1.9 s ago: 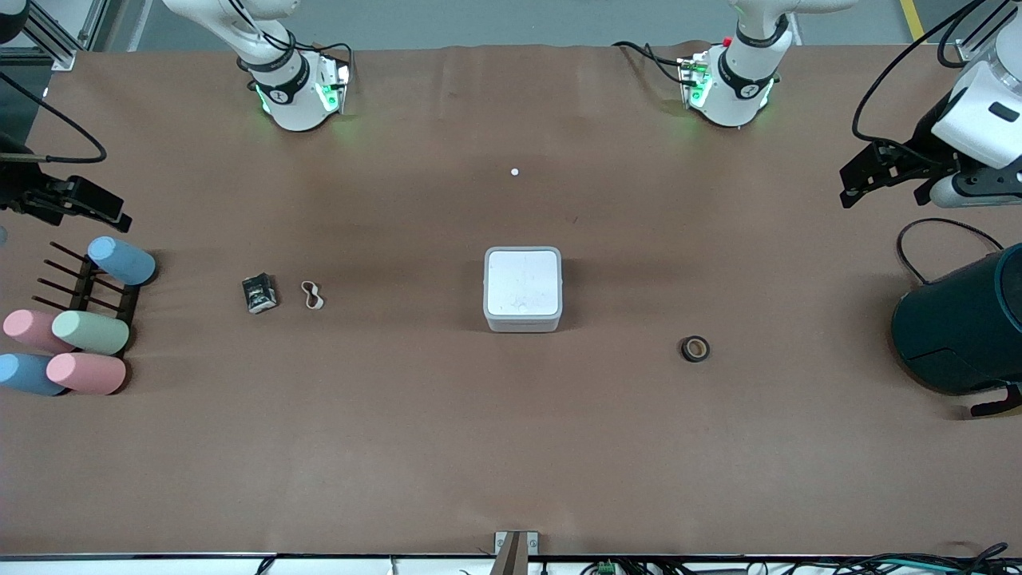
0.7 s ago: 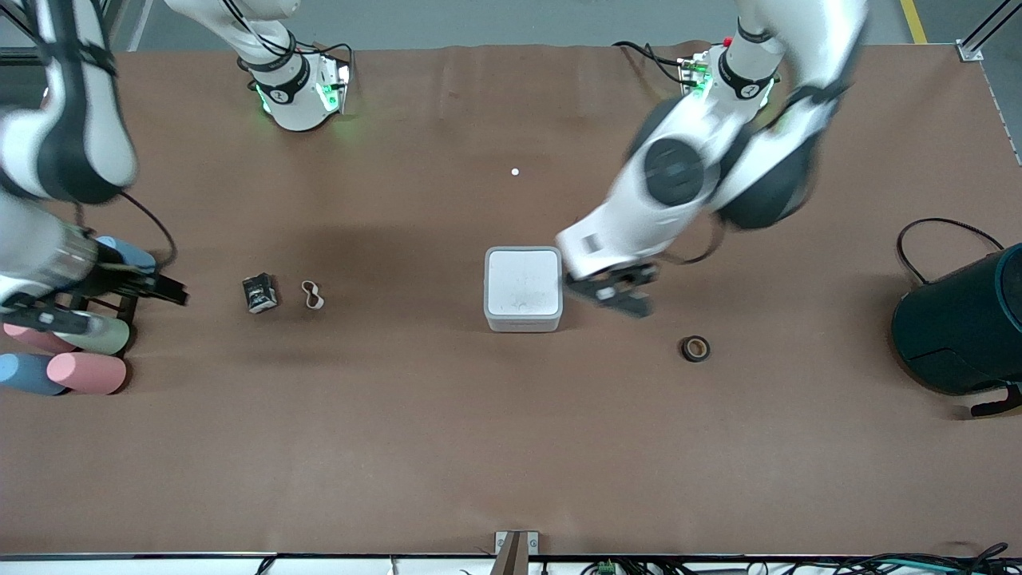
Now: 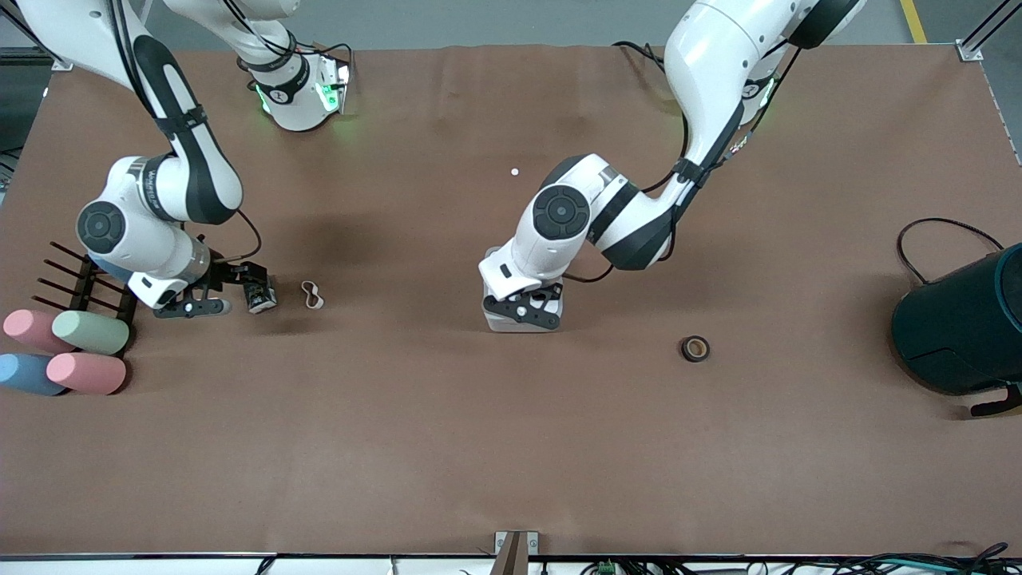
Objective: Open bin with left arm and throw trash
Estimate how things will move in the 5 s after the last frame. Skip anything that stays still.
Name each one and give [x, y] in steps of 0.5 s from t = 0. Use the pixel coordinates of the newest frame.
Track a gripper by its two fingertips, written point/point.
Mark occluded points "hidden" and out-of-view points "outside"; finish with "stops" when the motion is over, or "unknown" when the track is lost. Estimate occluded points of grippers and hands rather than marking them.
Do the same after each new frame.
white bin lid: [522, 283] [522, 270] [522, 258] [522, 245] stops
small black packet: [259, 292] [259, 292] [259, 292] [259, 292] [303, 284] [402, 278] [470, 290] [497, 288] [511, 302] stops
robot's left gripper: [517, 296]/[518, 296] [516, 303]/[517, 303] [571, 305]/[573, 305] [648, 320]/[672, 331] [684, 338]/[724, 362] [680, 338]/[718, 360] [676, 338]/[708, 357] [680, 343]/[701, 356] [650, 343]/[673, 356] [562, 309]/[588, 318] [538, 296]/[564, 302]
robot's right gripper: [221, 288]/[262, 284] [239, 303]/[278, 292] [240, 299]/[271, 291] [250, 292]/[263, 289] [291, 283]/[306, 285] [410, 275]/[422, 283] [470, 282]/[480, 291] [496, 271]/[506, 280] [486, 270]/[512, 296] [455, 280]/[483, 311] [335, 297]/[370, 320]

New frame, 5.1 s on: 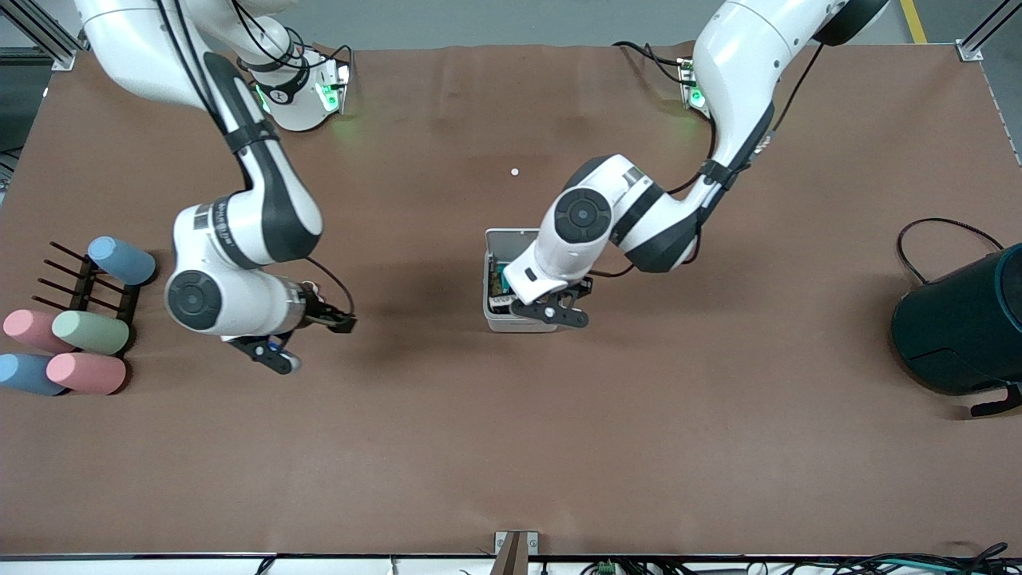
twisted white rubber band: [313, 294] [313, 294] [313, 294] [315, 293] [332, 287] [437, 284] [478, 288] [500, 286] stops
robot's left gripper: [530, 290]/[556, 295] [532, 291]/[557, 297] [534, 292]/[562, 298] [541, 296]/[587, 304] [689, 306]/[748, 304] [833, 280]/[898, 274] [866, 252]/[925, 242] [842, 204]/[907, 197] [847, 211]/[912, 206] [847, 215]/[913, 213] [852, 218]/[918, 216]
robot's right gripper: [311, 299]/[348, 319] [289, 296]/[327, 301] [296, 291]/[331, 294] [309, 294]/[316, 295] [330, 279]/[334, 280] [445, 268]/[448, 271] [492, 273]/[494, 275] [498, 270]/[502, 276] [484, 268]/[503, 293] [395, 269]/[419, 298] [212, 225]/[250, 246]

